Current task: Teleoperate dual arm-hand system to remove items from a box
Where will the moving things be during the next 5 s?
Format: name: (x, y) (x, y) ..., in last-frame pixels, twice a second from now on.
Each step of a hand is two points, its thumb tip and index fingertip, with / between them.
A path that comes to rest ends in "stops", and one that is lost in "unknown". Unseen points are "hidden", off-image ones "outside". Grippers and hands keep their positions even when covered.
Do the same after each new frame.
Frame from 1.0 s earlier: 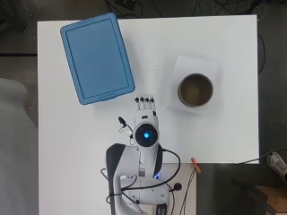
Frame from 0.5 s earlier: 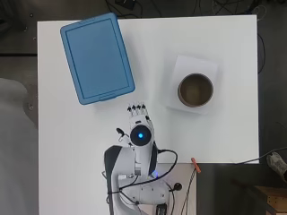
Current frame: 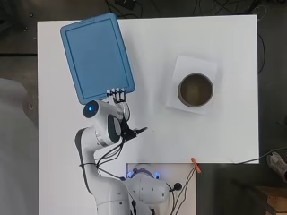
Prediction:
blue plastic lid: (97, 59) (97, 59) (97, 59) (97, 59) (97, 59) (97, 59) (97, 58) (96, 56) (86, 65) (69, 98) (52, 131)
five-fingered robot hand: (100, 110)/(109, 91) (99, 103)/(102, 87) (101, 102)/(101, 89) (103, 101)/(100, 89) (101, 100)/(98, 85) (102, 98)/(103, 81) (107, 95)/(106, 78) (101, 91)/(98, 79) (84, 92)/(78, 82) (65, 108)/(54, 100) (46, 123)/(31, 118)

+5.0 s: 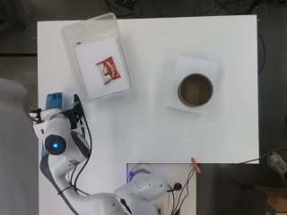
blue plastic lid: (52, 131) (51, 146) stops
clear plastic box: (97, 59) (97, 59) (97, 59) (97, 59) (97, 59) (97, 59) (97, 59) (99, 59) (101, 59) stops
red snack packet: (108, 70) (108, 70) (108, 70) (108, 70) (108, 70) (108, 70) (109, 71) (112, 74) (117, 81) (132, 86) (157, 89)
five-fingered robot hand: (46, 123)/(31, 118) (50, 140)/(34, 133) (59, 96)/(55, 74) (78, 80)/(85, 56) (93, 78)/(100, 63) (99, 78)/(107, 60) (103, 77)/(110, 59) (108, 80)/(113, 67) (115, 86)/(118, 76) (129, 90)/(131, 81) (154, 95)/(157, 84)

